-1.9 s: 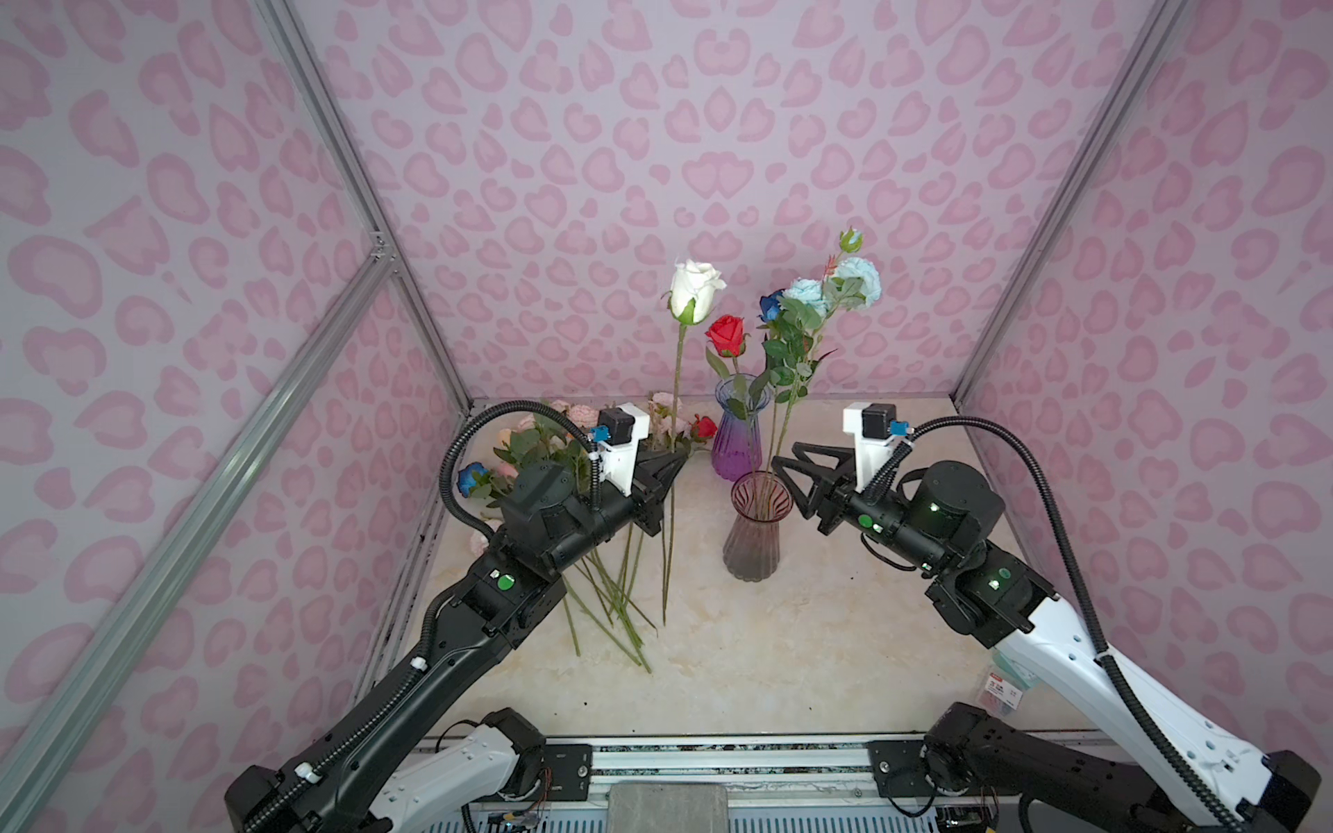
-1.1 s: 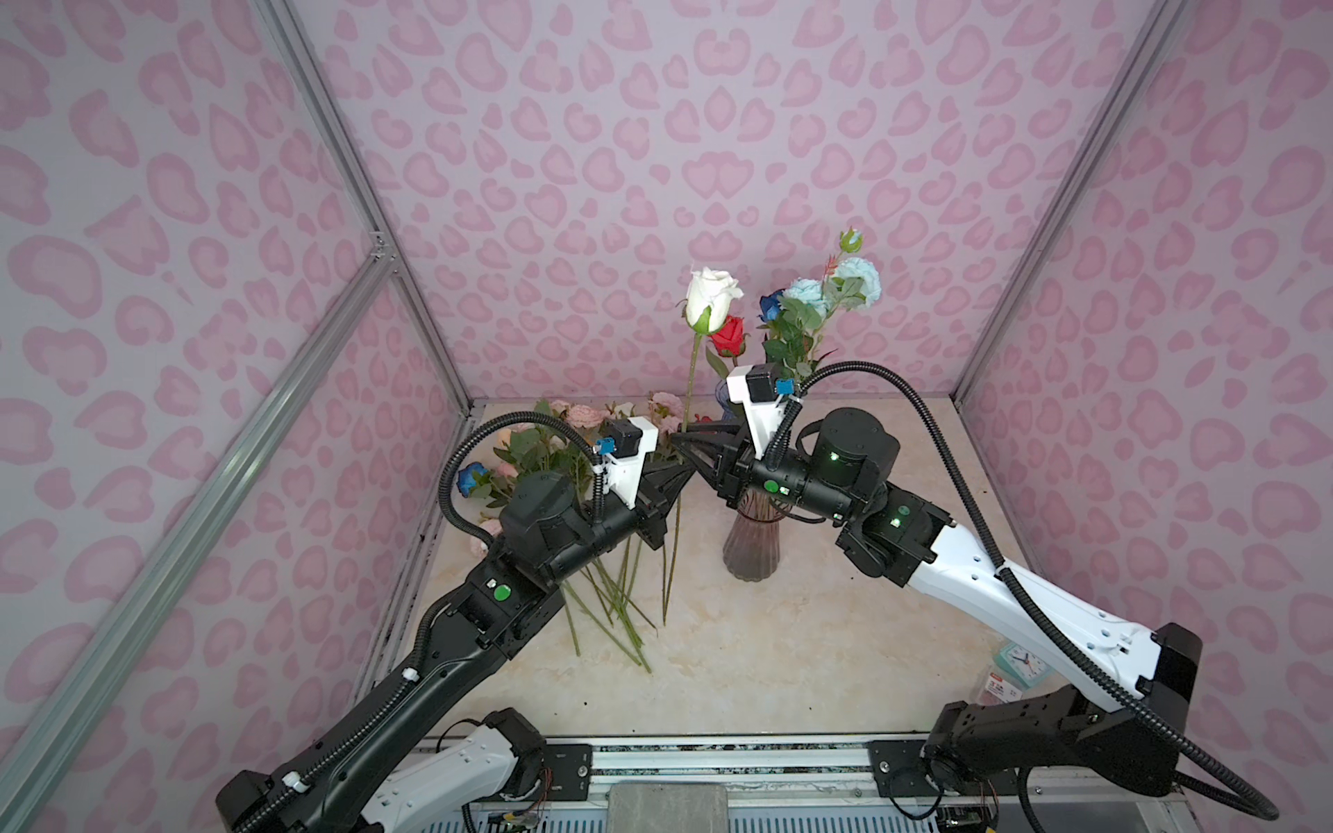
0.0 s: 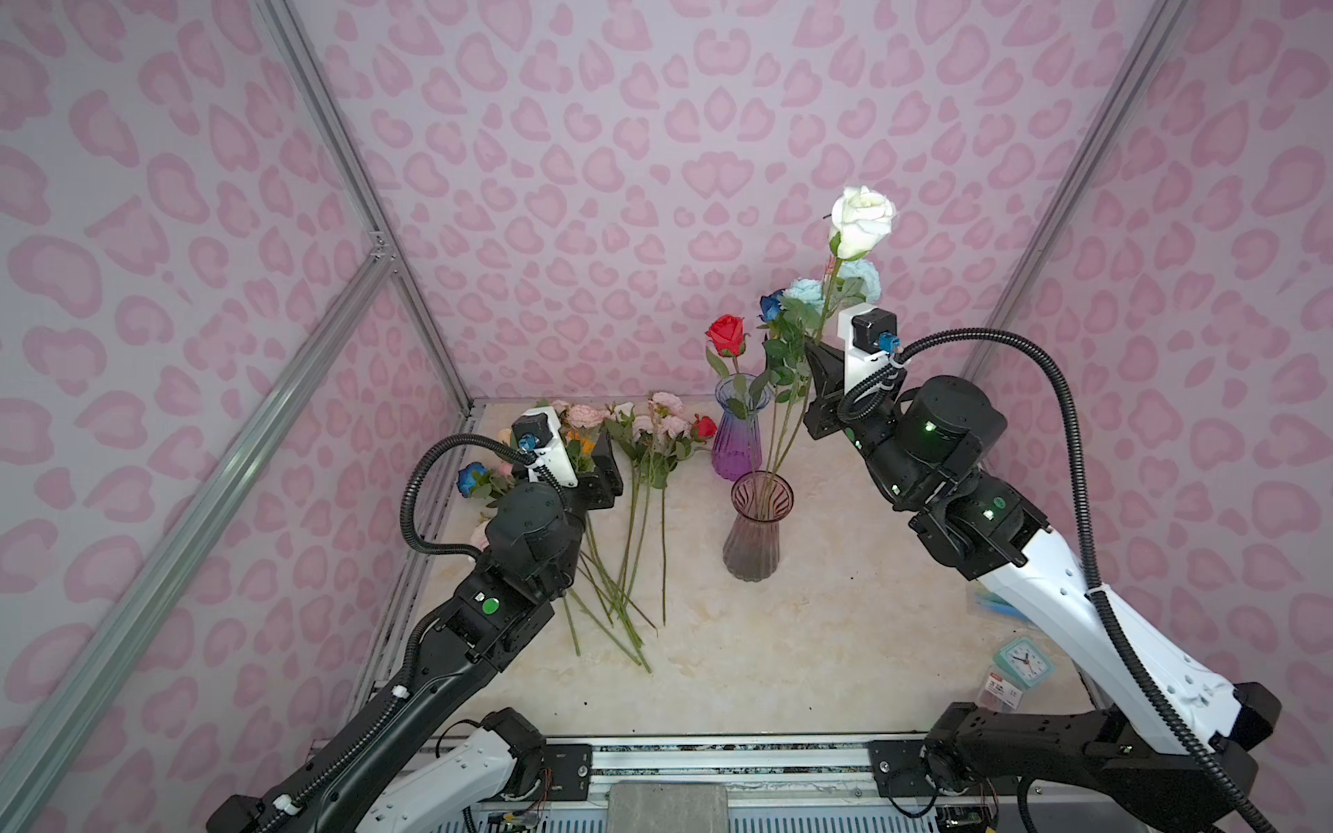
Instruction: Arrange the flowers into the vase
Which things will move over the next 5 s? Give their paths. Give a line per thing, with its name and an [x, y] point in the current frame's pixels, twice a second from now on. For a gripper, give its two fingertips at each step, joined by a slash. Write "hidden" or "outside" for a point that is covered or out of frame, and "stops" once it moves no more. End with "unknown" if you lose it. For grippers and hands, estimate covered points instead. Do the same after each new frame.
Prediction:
white rose with bare stem: [816, 342] [783, 391] [752, 437] stops
pink peony stem with green bud: [646, 491] [646, 491] [646, 491] [646, 491] [646, 491] [646, 491] [649, 491] [636, 451] [618, 400] [591, 391] [589, 392]
robot's left gripper: [555, 435]/[606, 430] [557, 436]/[608, 430] [564, 437]/[614, 432] [555, 469]/[590, 454] [576, 508]/[595, 500] [638, 509]/[651, 508] [648, 521]/[654, 521] [654, 496]/[656, 496] [636, 455]/[639, 455] [607, 477]/[610, 477] [609, 485]/[612, 485]
robot's right gripper: [806, 347]/[807, 347] [768, 420]/[781, 415] [790, 440]/[805, 435] [818, 488]/[831, 484] [811, 503]/[823, 499] [815, 503]/[827, 499] [811, 503]/[823, 500] [811, 501]/[823, 498] [815, 492]/[827, 489] [810, 484]/[824, 480] [784, 474]/[797, 469]

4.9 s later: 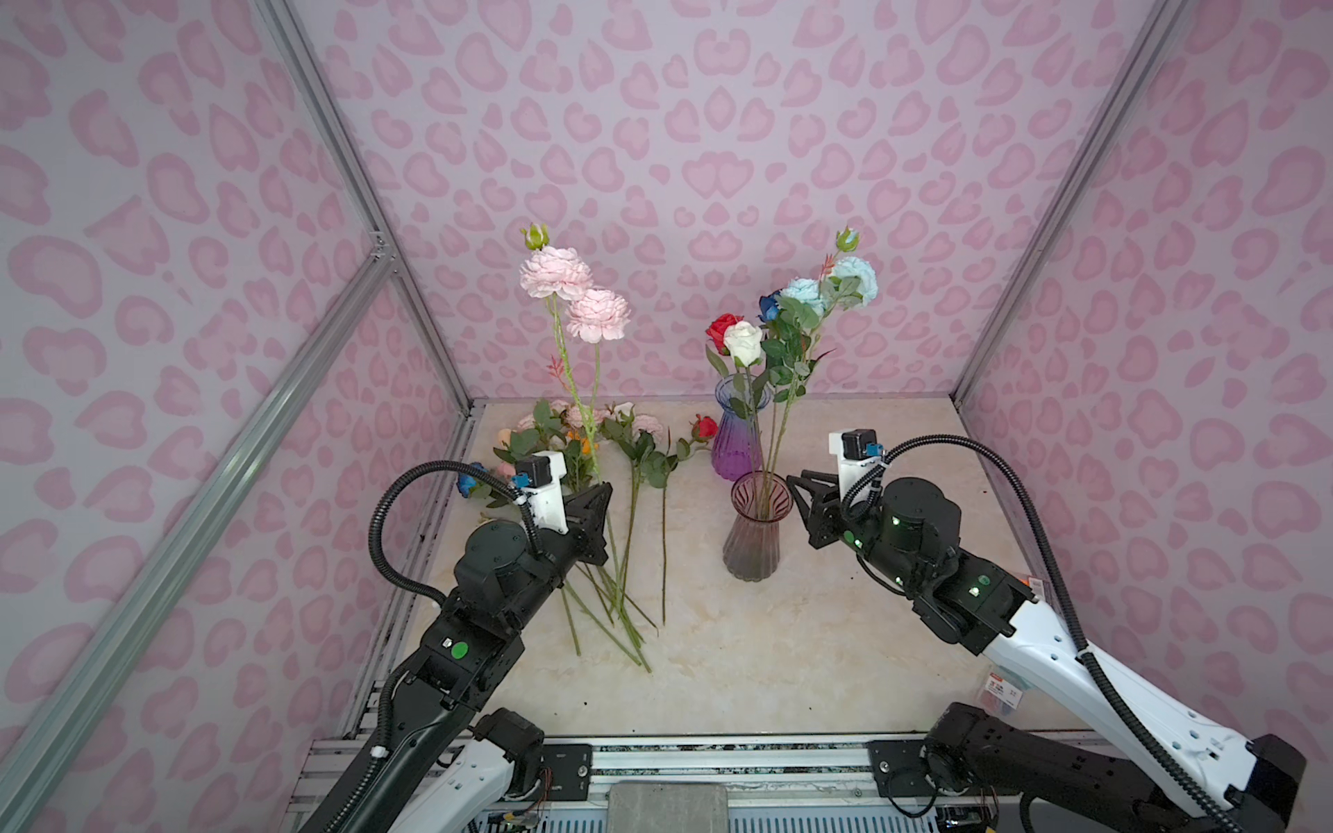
pink peony stem with green bud: [583, 396] [614, 375] [689, 371] [732, 344] [774, 318] [816, 292] [797, 363] [783, 399] [766, 410] stops
robot's left gripper: [607, 486]/[609, 486] [634, 477]/[636, 478] [684, 479]/[686, 480] [673, 470]/[700, 485] [589, 490]/[636, 491] [572, 503]/[628, 496] [575, 503]/[632, 497] [577, 505]/[634, 498] [581, 504]/[638, 497] [591, 503]/[644, 495] [611, 506]/[633, 501]
robot's right gripper: [787, 479]/[800, 475] [756, 450]/[772, 442] [679, 444]/[694, 434] [674, 443]/[676, 442] [763, 387]/[764, 386] [797, 375]/[799, 375] [775, 438]/[776, 438] [766, 459]/[773, 457] [769, 463]/[778, 461] [789, 465]/[799, 462] [815, 481]/[826, 478]

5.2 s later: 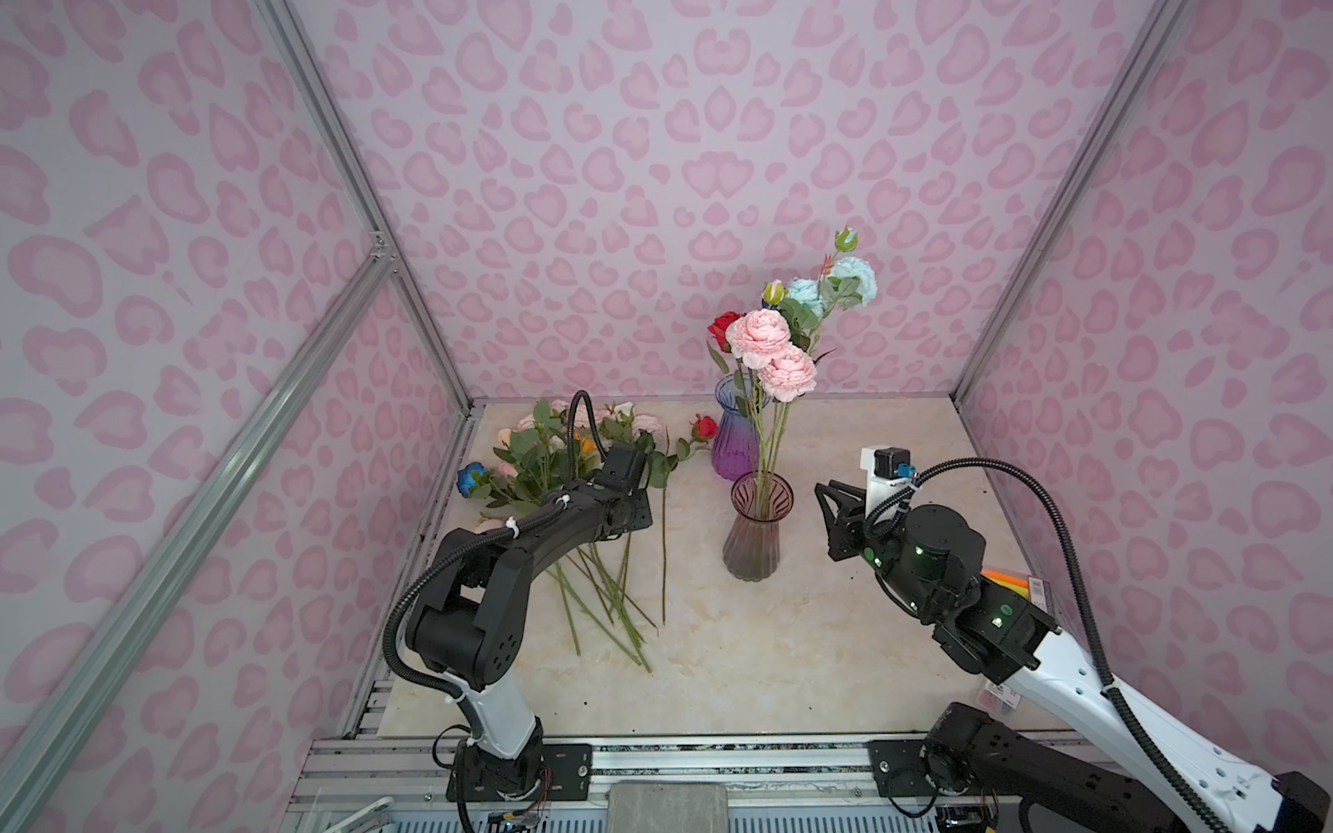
white rosebud with large leaves: [629, 504] [629, 504] [627, 504] [625, 486] [649, 440] [679, 389] [723, 367] [737, 372] [756, 360] [803, 334] [850, 308]
robot's left gripper: [619, 517]/[640, 513] [628, 527]/[635, 526] [630, 529]/[633, 528] [631, 508]/[632, 508] [625, 472]/[627, 471] [639, 470]/[640, 471] [695, 485]/[697, 486] [705, 488]/[707, 489] [698, 482]/[708, 490] [625, 476]/[671, 485] [560, 505]/[607, 492]
robot's right gripper: [818, 487]/[829, 484] [817, 491]/[828, 489] [820, 490]/[831, 488] [823, 489]/[833, 487] [827, 487]/[838, 486] [810, 471]/[829, 465] [757, 451]/[773, 436] [710, 443]/[723, 432] [705, 433]/[706, 432] [747, 412]/[748, 411] [806, 371]/[807, 371]

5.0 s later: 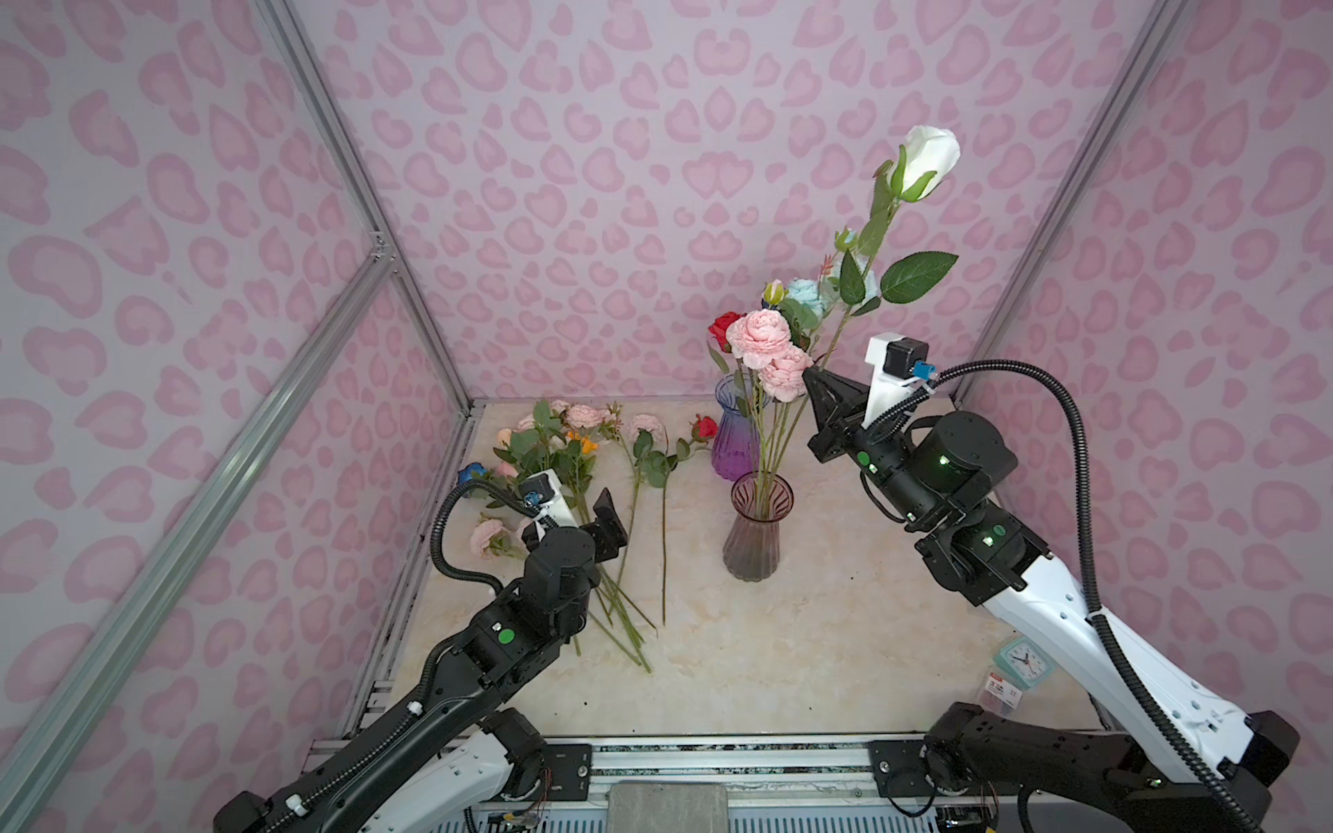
white rosebud with large leaves: [850, 308] [829, 349] [814, 391] [816, 420] [824, 441] stops
leafy pink peony stem with pink bud: [635, 487] [635, 487] [635, 487] [635, 487] [635, 487] [635, 487] [635, 487] [635, 486] [632, 465] [637, 422] [662, 390]
robot's left gripper: [560, 505]/[607, 492] [562, 509]/[608, 495] [566, 509]/[612, 496] [570, 509]/[616, 496] [576, 506]/[622, 494] [595, 505]/[640, 495] [605, 513]/[638, 505] [625, 526]/[637, 525] [639, 497]/[641, 496] [636, 450]/[639, 450] [652, 462]/[655, 463]
robot's right gripper: [806, 371]/[807, 371] [799, 399]/[799, 399] [783, 430]/[788, 429] [785, 431]/[797, 429] [798, 439]/[813, 436] [816, 448]/[831, 445] [836, 493]/[848, 491] [844, 499]/[856, 498] [846, 498]/[858, 496] [851, 494]/[863, 493] [828, 486]/[843, 481]

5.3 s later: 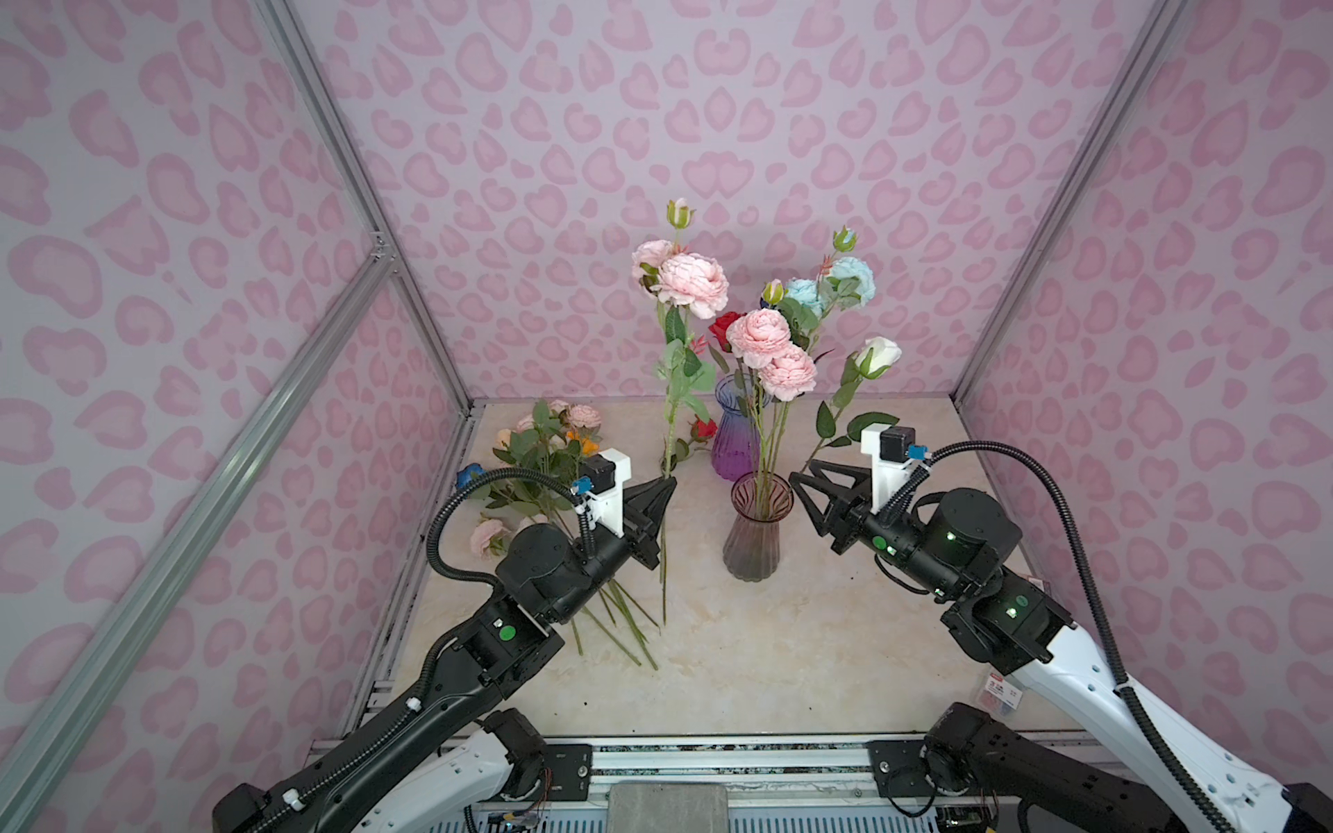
leafy pink peony stem with pink bud: [677, 371] [700, 381] [690, 381] [704, 369] [775, 292] [812, 296] [781, 354] [779, 385] [777, 381] [762, 377] [777, 369]
robot's left gripper: [671, 478]/[674, 480] [693, 489]/[696, 491] [691, 489]/[693, 490] [671, 480]/[694, 492] [598, 504]/[633, 504] [576, 511]/[610, 506] stops
robot's right gripper: [790, 476]/[808, 465] [709, 466]/[725, 452] [685, 448]/[690, 444] [694, 440]/[695, 440] [752, 395]/[753, 394] [789, 377]/[790, 377] [770, 419]/[771, 419] [765, 447]/[770, 445] [771, 452]/[783, 448] [748, 431]/[765, 424] [752, 425]/[754, 424]

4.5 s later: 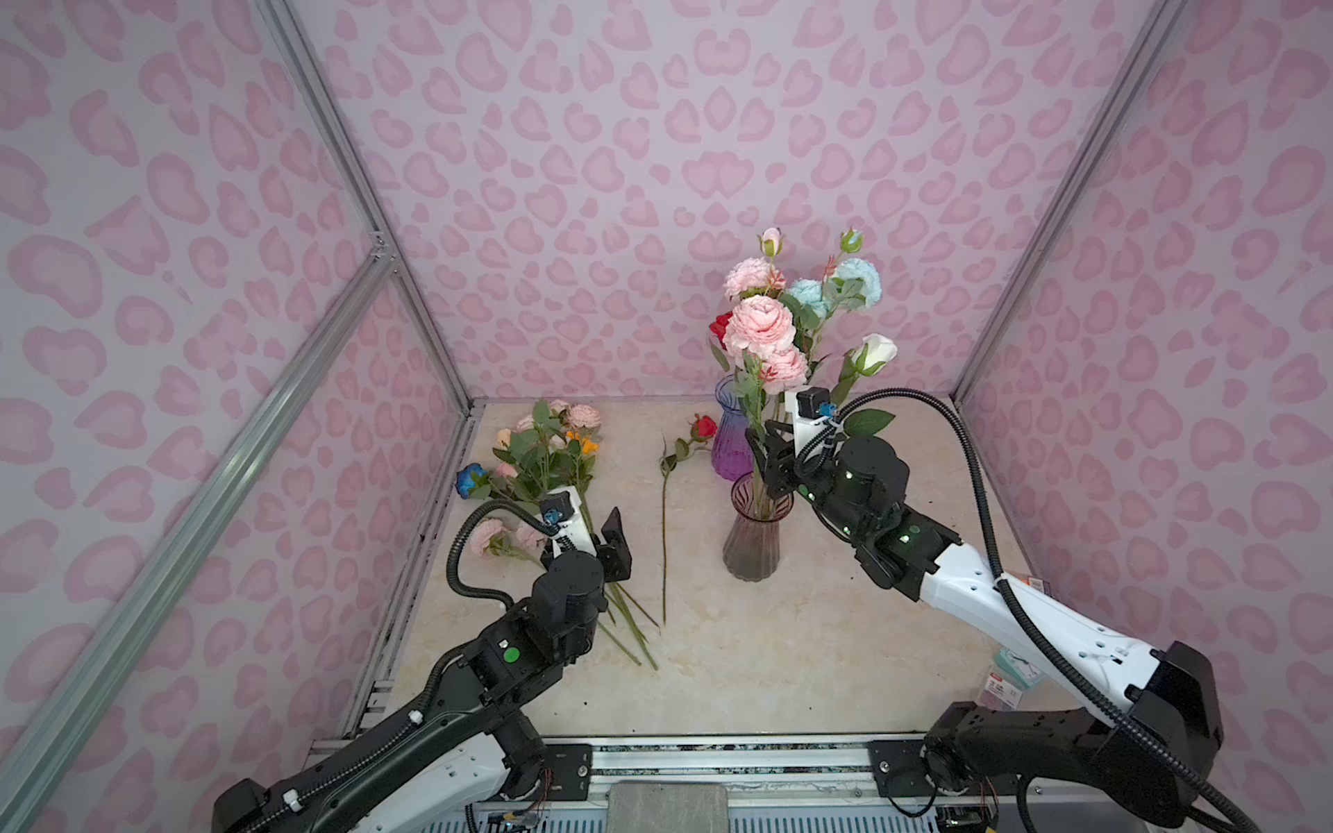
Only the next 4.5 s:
leafy pink peony stem with pink bud: [762, 377] [777, 369] [787, 369] [807, 380] [822, 398] [818, 422] stops
robot's left gripper: [583, 515]/[616, 510] [579, 517]/[612, 512] [583, 517]/[617, 512] [584, 516]/[618, 511] [584, 516]/[618, 511] [587, 517]/[620, 512] [598, 513]/[631, 508] [622, 508]/[652, 504] [647, 483]/[671, 481] [660, 493]/[671, 493]
robot's right gripper: [748, 431]/[765, 424] [752, 425]/[754, 424] [761, 426]/[763, 425] [785, 421]/[787, 420] [787, 441]/[798, 438] [779, 454]/[799, 448] [800, 468]/[825, 459] [856, 495]/[876, 490] [864, 510]/[881, 509] [864, 509]/[880, 509]

